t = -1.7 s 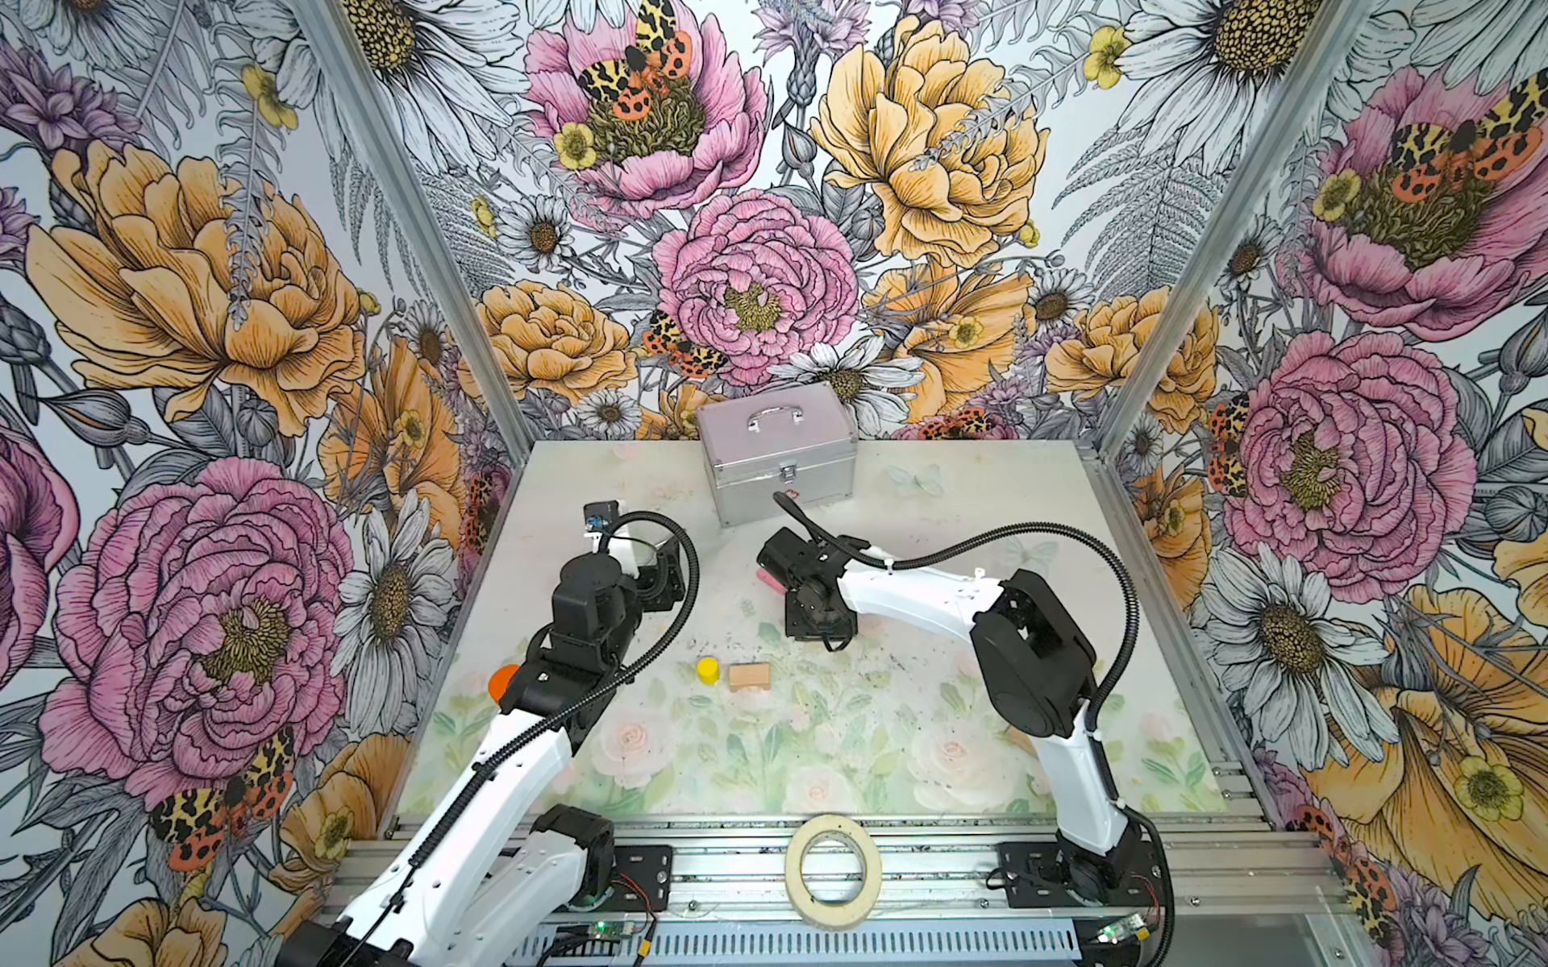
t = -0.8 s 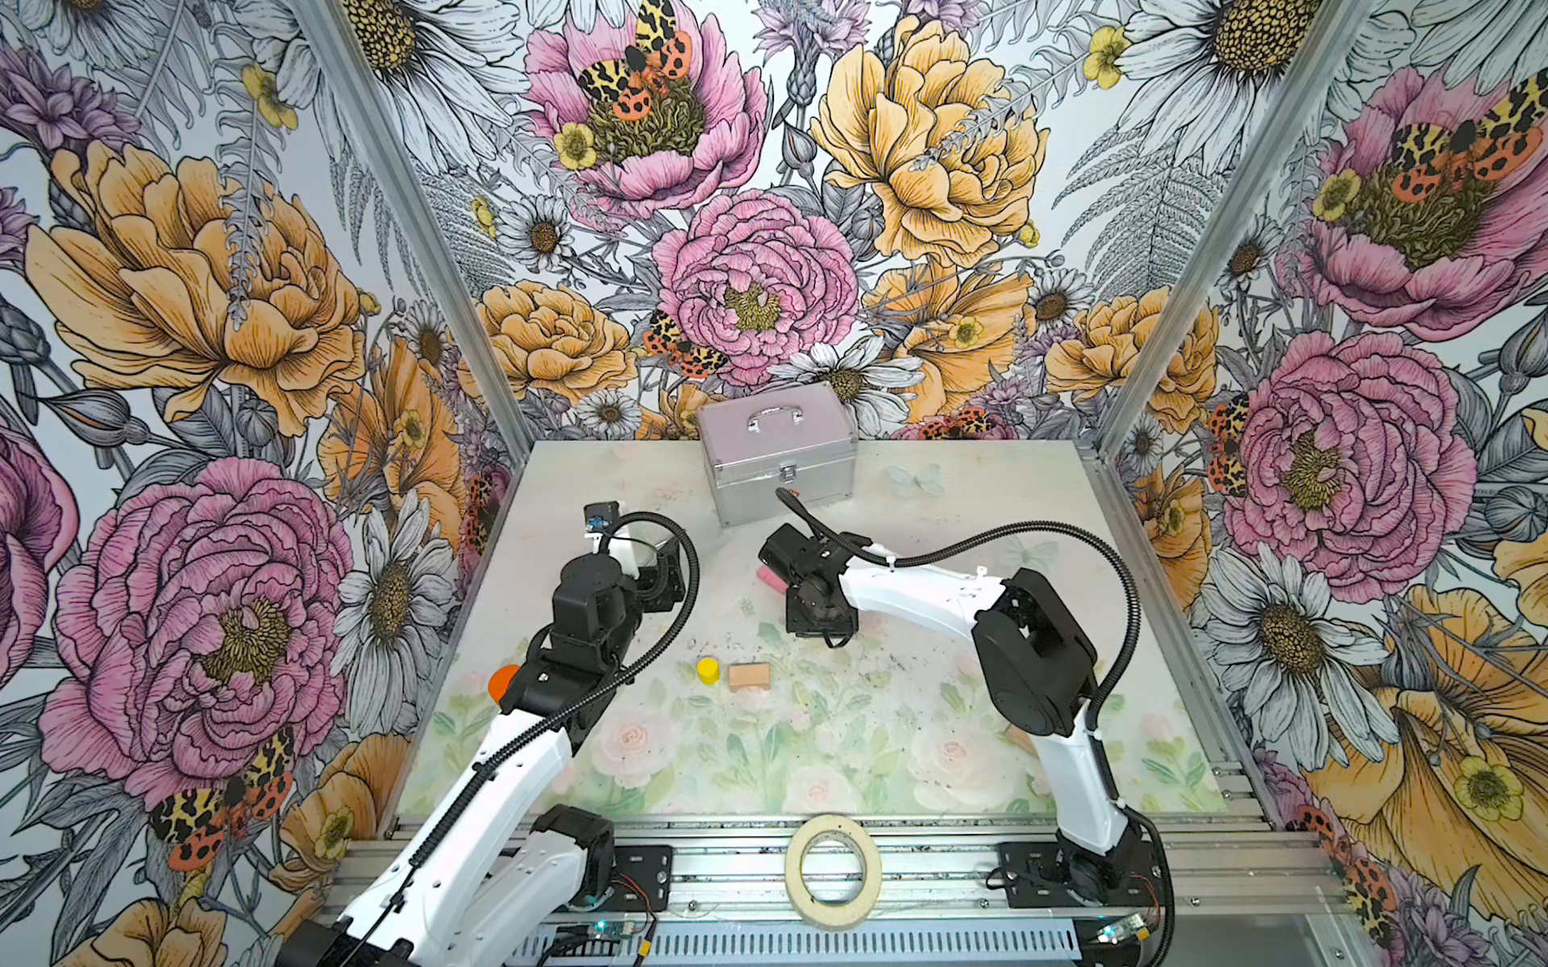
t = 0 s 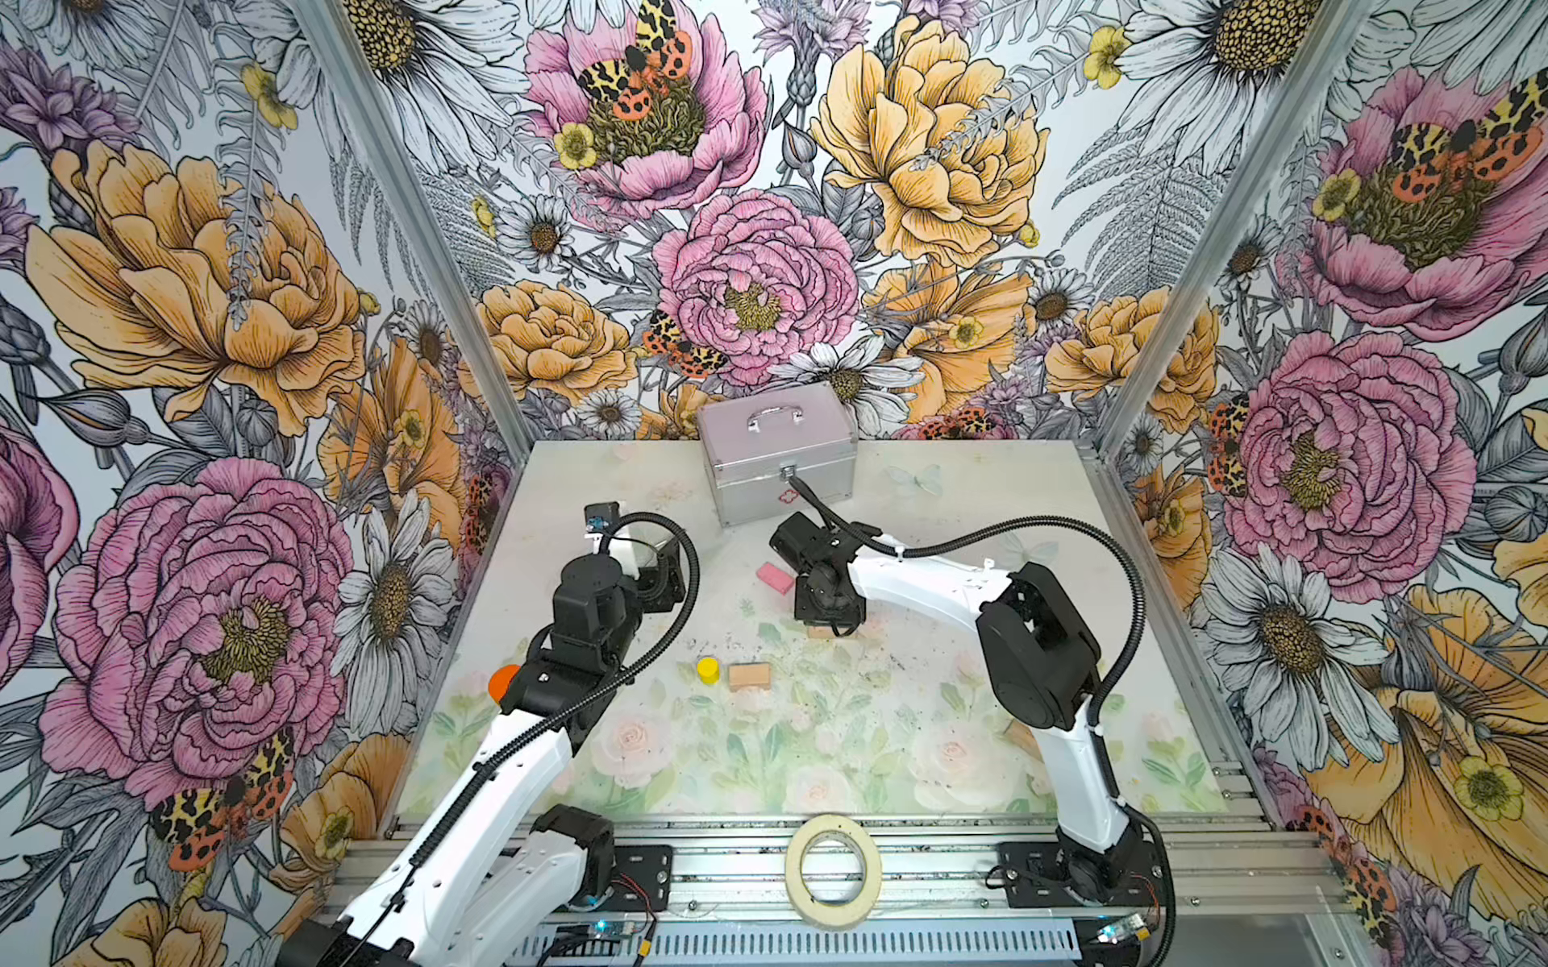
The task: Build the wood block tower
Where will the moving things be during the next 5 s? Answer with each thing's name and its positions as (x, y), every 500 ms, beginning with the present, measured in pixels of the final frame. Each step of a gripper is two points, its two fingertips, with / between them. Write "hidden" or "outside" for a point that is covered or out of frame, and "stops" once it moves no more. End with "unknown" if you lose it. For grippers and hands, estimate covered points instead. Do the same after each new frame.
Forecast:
left gripper: (643, 592)/(675, 592) (643, 592)/(675, 592) (643, 592)/(675, 592) (643, 592)/(675, 592) (643, 592)/(675, 592) (643, 592)/(675, 592) (650, 589)/(681, 588) (693, 577)/(725, 573) (746, 584)/(774, 572) (766, 590)/(789, 570) (768, 588)/(789, 567)
right gripper: (813, 616)/(835, 616) (812, 617)/(834, 617) (811, 618)/(833, 618) (810, 619)/(833, 619) (809, 619)/(835, 619) (808, 619)/(837, 619) (817, 604)/(850, 604) (870, 589)/(898, 590) (907, 597)/(930, 602) (923, 596)/(944, 603) (931, 600)/(949, 607)

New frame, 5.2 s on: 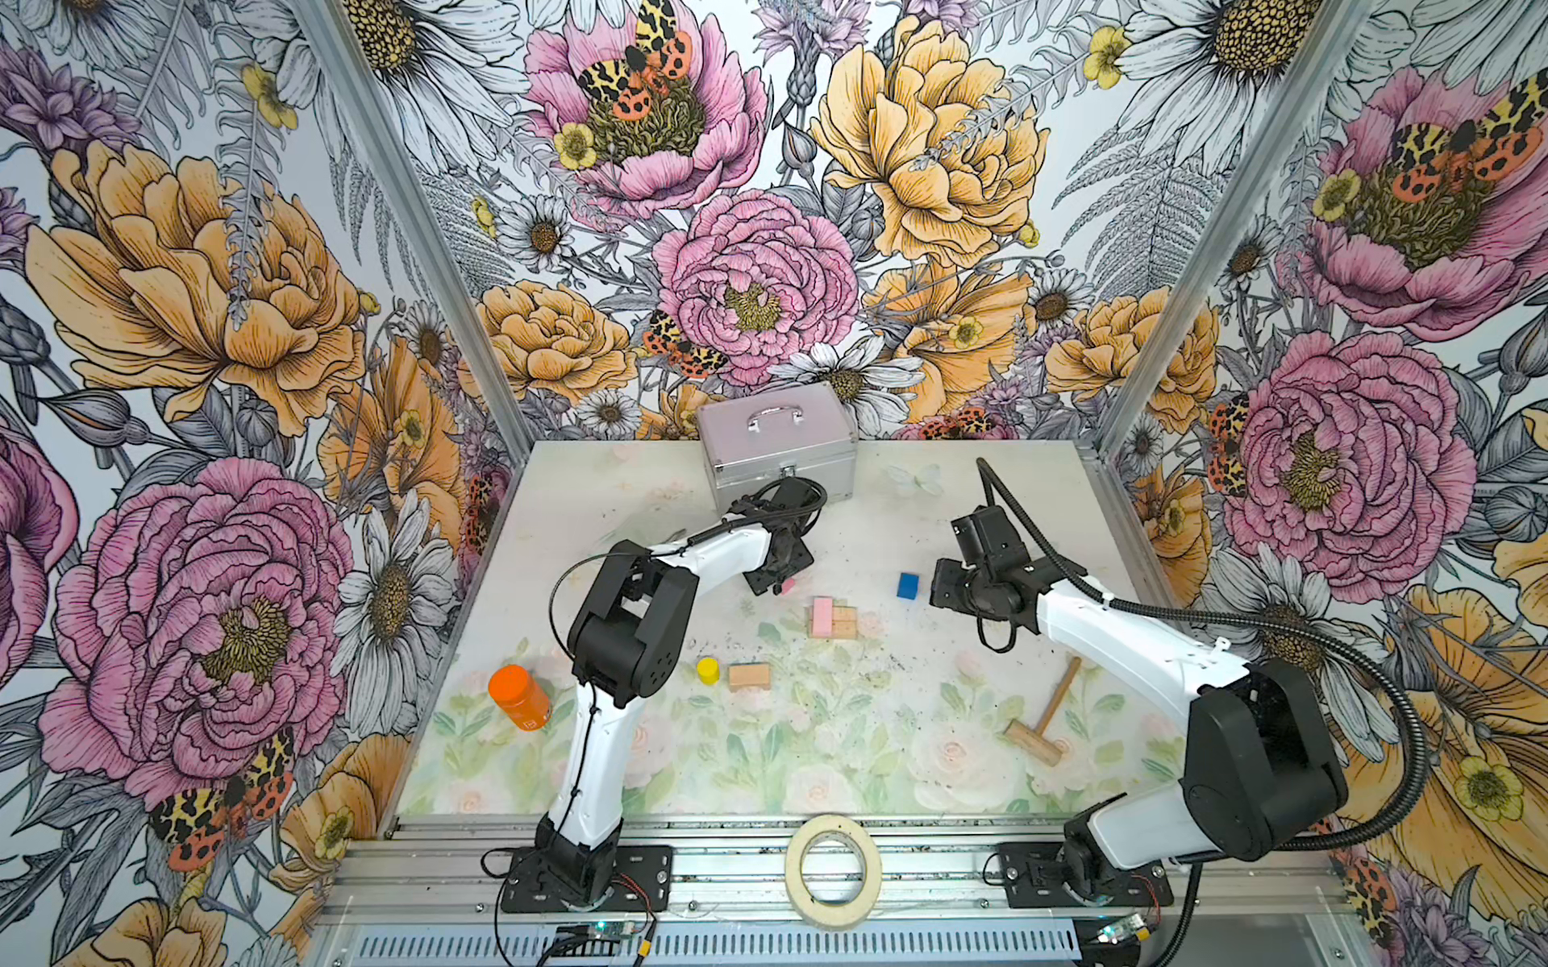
pink block: (774, 578) (774, 578) hidden hidden hidden hidden hidden hidden (844, 616) stops
left gripper: (769, 587)/(789, 566) (769, 587)/(786, 568) (769, 586)/(784, 570) (773, 589)/(789, 576) (795, 592)/(814, 584) (822, 595)/(842, 592) (839, 603)/(861, 603) (837, 611)/(859, 611) stops
right gripper: (934, 602)/(951, 609) (934, 604)/(951, 611) (934, 604)/(951, 612) (934, 606)/(951, 614) (939, 609)/(956, 616) (946, 612)/(963, 619) (958, 616)/(975, 623) stops

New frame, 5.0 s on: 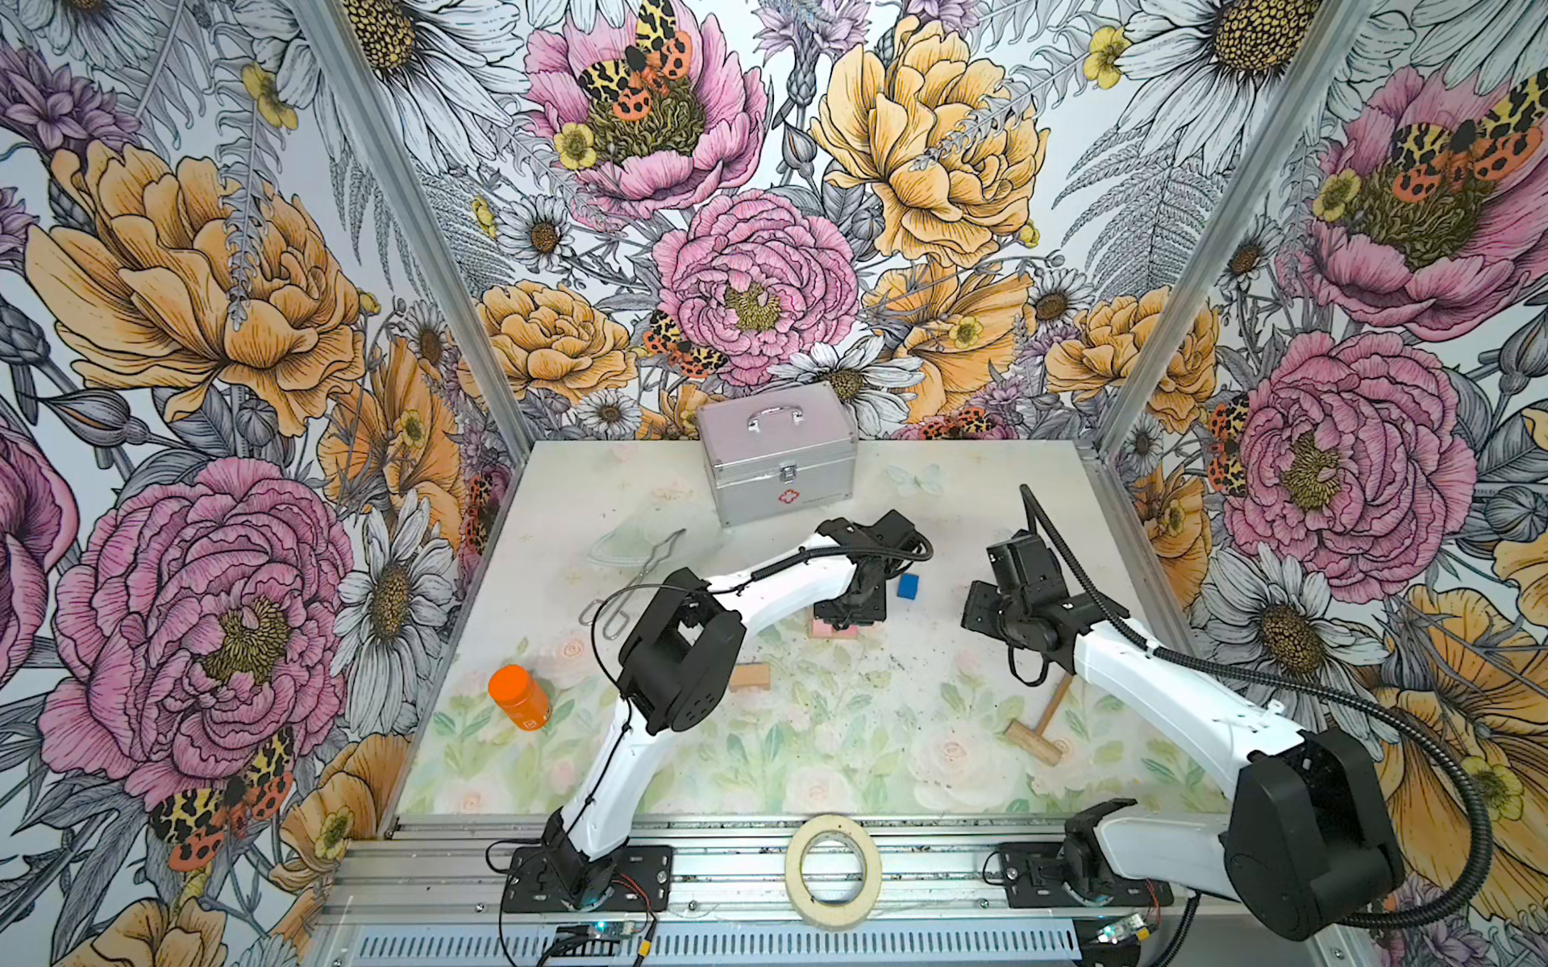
left gripper: (835, 619)/(856, 619) (835, 619)/(856, 619) (834, 616)/(859, 616) (833, 614)/(861, 614) (832, 612)/(863, 612) (779, 582)/(806, 582) (748, 582)/(769, 581) (741, 593)/(755, 590) stops
right gripper: (963, 621)/(980, 629) (963, 621)/(980, 629) (963, 621)/(980, 629) (964, 621)/(981, 629) (965, 621)/(982, 629) (934, 604)/(946, 613) (885, 588)/(893, 598) (836, 581)/(844, 591) (824, 569)/(833, 575) (823, 571)/(832, 576) (819, 581)/(829, 585)

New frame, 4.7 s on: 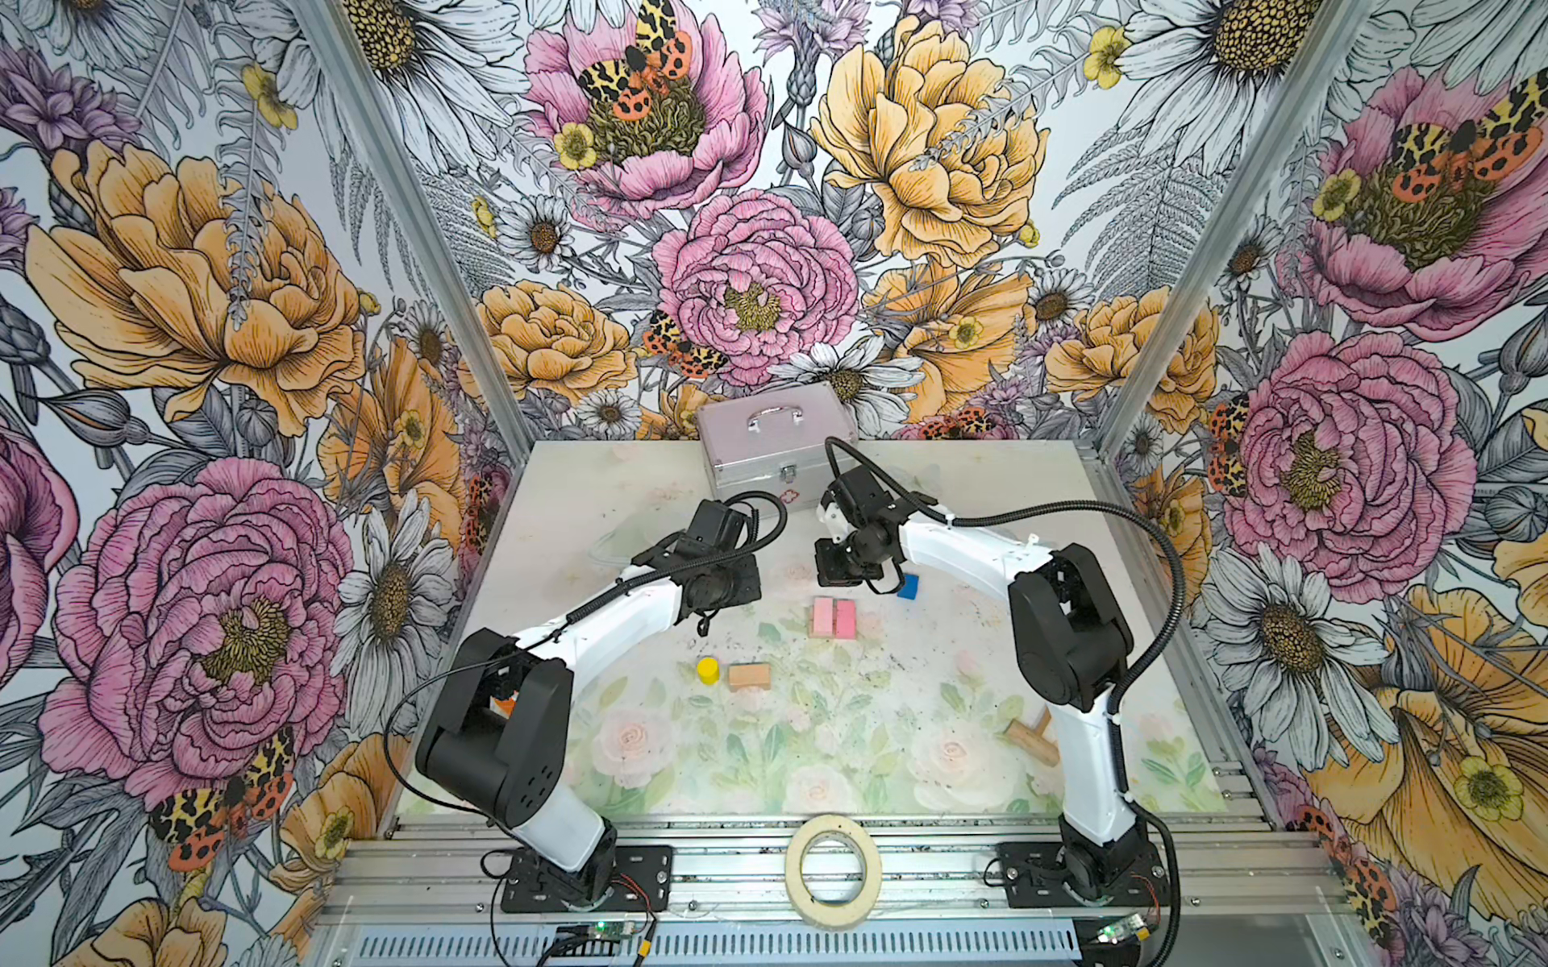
left gripper: (738, 600)/(750, 597) (738, 600)/(750, 597) (738, 600)/(750, 597) (738, 600)/(750, 597) (738, 600)/(750, 597) (738, 600)/(750, 597) (741, 600)/(754, 598) (753, 603)/(765, 600) (762, 605)/(774, 603) (776, 608)/(787, 605) (801, 612)/(808, 607)
right gripper: (820, 578)/(830, 583) (819, 582)/(829, 586) (818, 587)/(828, 590) (817, 591)/(826, 593) (815, 592)/(825, 595) (814, 590)/(824, 592) (816, 587)/(825, 590) (826, 593)/(834, 599) (834, 602)/(841, 609) (843, 605)/(850, 612) (859, 595)/(863, 602)

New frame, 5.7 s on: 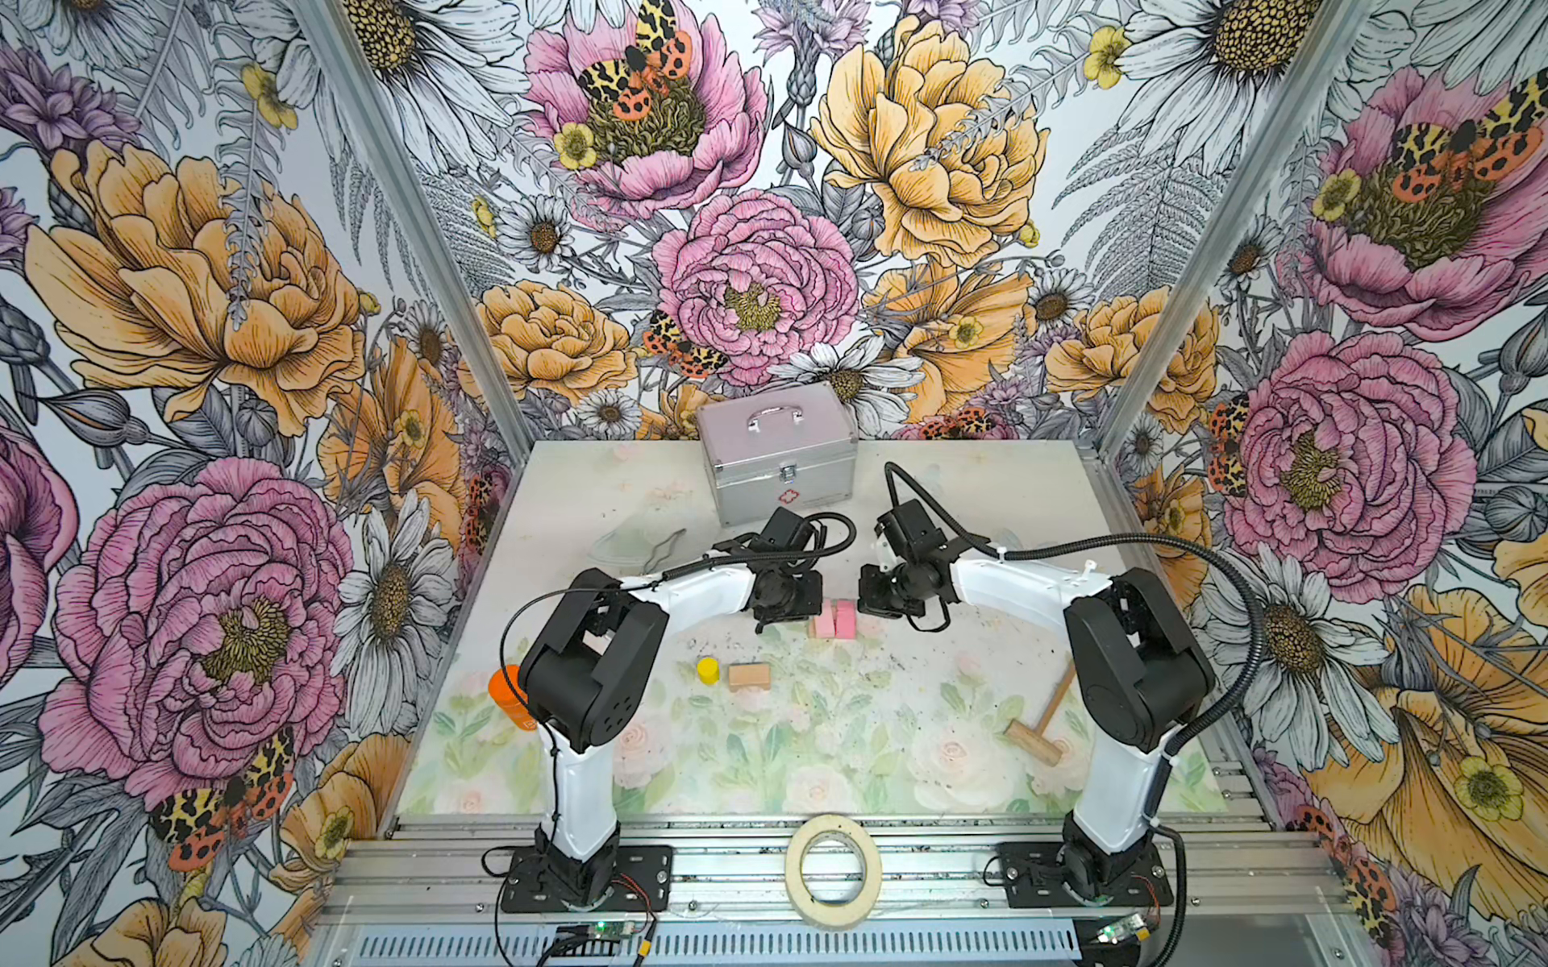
left gripper: (810, 614)/(817, 609) (812, 614)/(819, 609) (813, 614)/(820, 609) (813, 614)/(820, 609) (813, 614)/(820, 609) (813, 618)/(820, 614) (813, 621)/(820, 616) (782, 602)/(793, 597) (708, 607)/(720, 602) (674, 625)/(686, 620) (660, 638)/(672, 633)
right gripper: (859, 604)/(863, 612) (859, 606)/(863, 614) (857, 607)/(862, 614) (858, 612)/(863, 619) (856, 614)/(861, 621) (852, 614)/(857, 621) (851, 614)/(856, 621) (842, 608)/(849, 615) (766, 640)/(783, 651) (736, 663)/(753, 683) (723, 677)/(756, 681)

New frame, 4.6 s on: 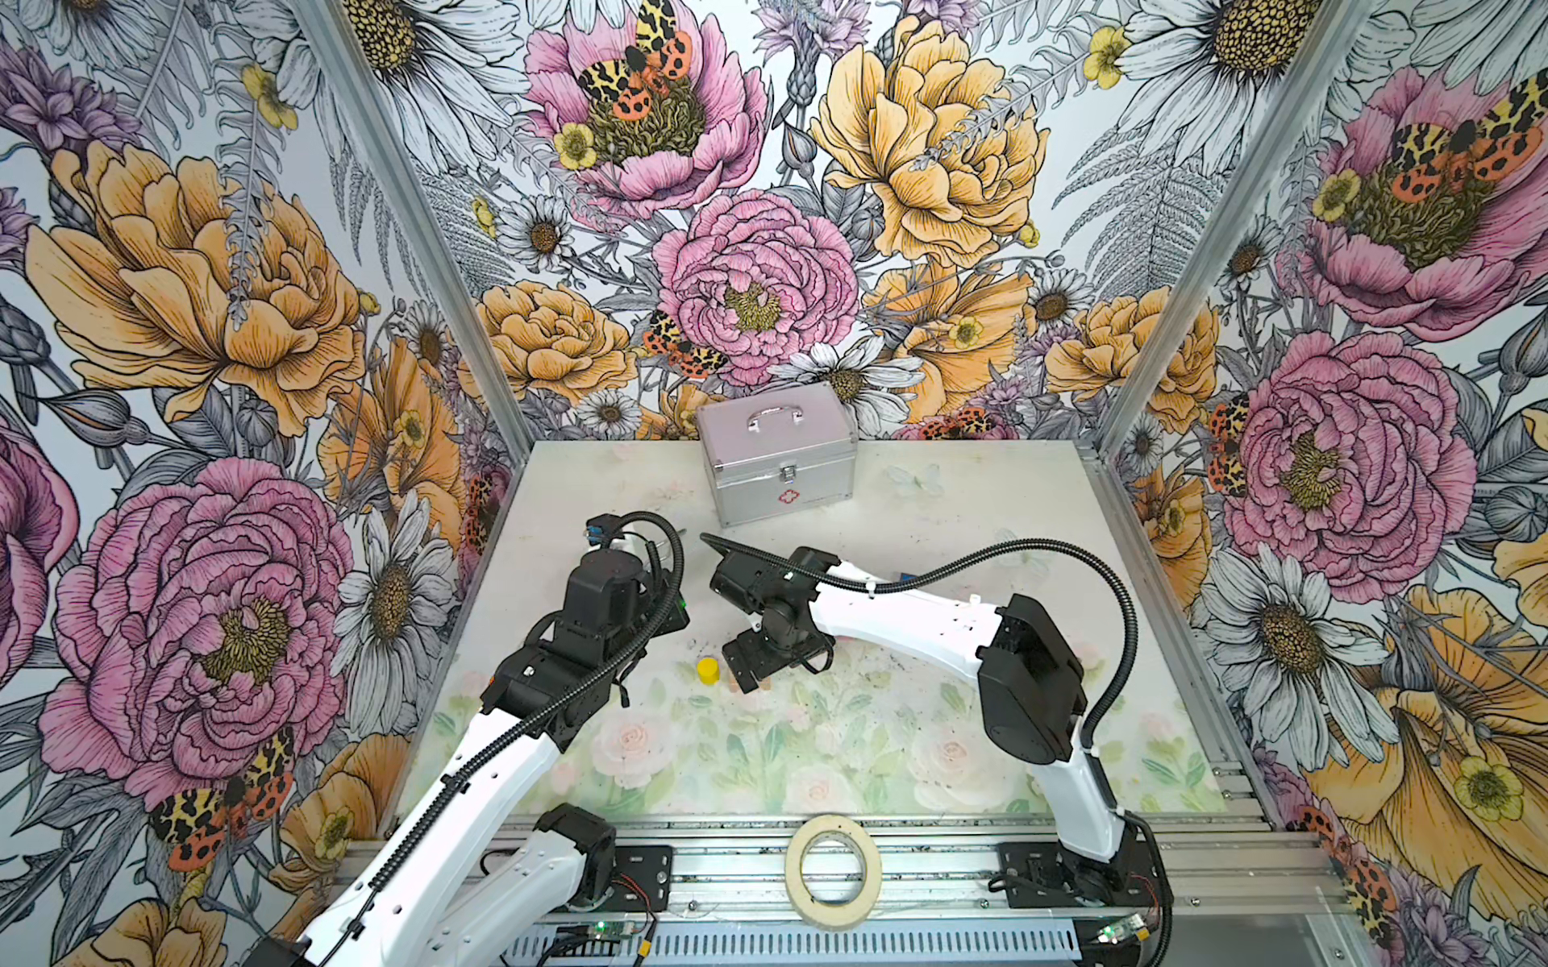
right gripper: (733, 667)/(750, 689) (721, 679)/(757, 679) (721, 679)/(764, 677) (721, 679)/(767, 677) (726, 679)/(772, 677) (728, 679)/(772, 677) (752, 636)/(796, 633) (798, 612)/(842, 612) (808, 607)/(851, 607) stops

